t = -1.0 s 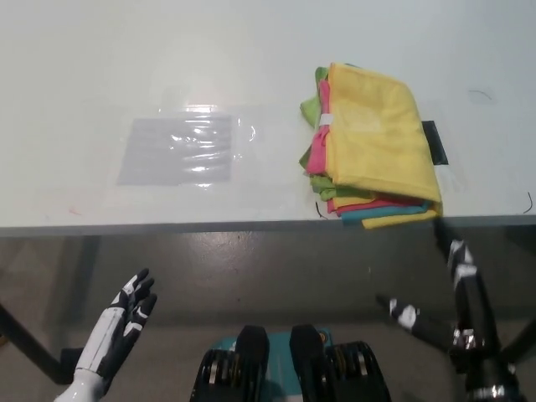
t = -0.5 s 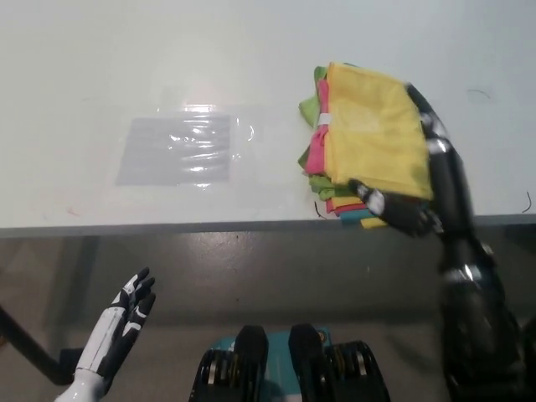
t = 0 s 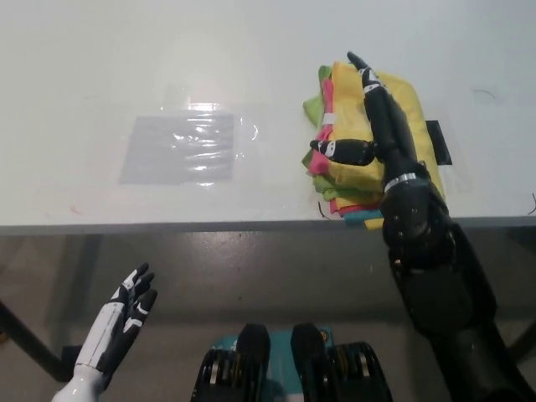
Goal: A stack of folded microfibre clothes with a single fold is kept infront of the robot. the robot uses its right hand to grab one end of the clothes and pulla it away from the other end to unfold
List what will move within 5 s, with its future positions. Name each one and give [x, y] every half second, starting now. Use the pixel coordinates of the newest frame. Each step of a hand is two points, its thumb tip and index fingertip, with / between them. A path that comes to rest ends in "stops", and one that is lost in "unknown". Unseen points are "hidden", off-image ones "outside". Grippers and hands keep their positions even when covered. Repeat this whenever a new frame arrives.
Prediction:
stack of multicoloured microfibre cloths: [375, 144] [377, 143] [377, 143] [379, 145] [389, 145] [412, 149] [431, 154] [435, 156] stops
left robot hand: [155, 291]/[147, 265] [154, 288]/[149, 261] [156, 279]/[150, 252] [155, 271]/[151, 243] [154, 270]/[150, 242] [153, 273]/[148, 245] [146, 274]/[140, 247] [150, 276]/[139, 248] [149, 278]/[139, 249] [139, 277]/[142, 247] [139, 288]/[147, 253]
right robot hand: [312, 144]/[349, 54] [318, 165]/[353, 93] [335, 148]/[356, 94] [366, 121]/[369, 99] [414, 117]/[419, 107] [494, 126]/[502, 117] outside outside outside [343, 265]/[421, 164] [377, 299]/[437, 219]

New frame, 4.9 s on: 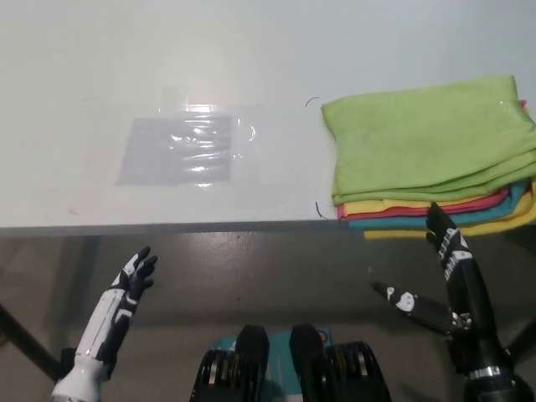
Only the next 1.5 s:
left robot hand: [140, 283]/[148, 248] [136, 303]/[142, 267] [134, 309]/[141, 275] [136, 317]/[142, 286]
right robot hand: [374, 286]/[434, 204] [386, 343]/[442, 265] [380, 357]/[432, 276] [381, 367]/[430, 286]

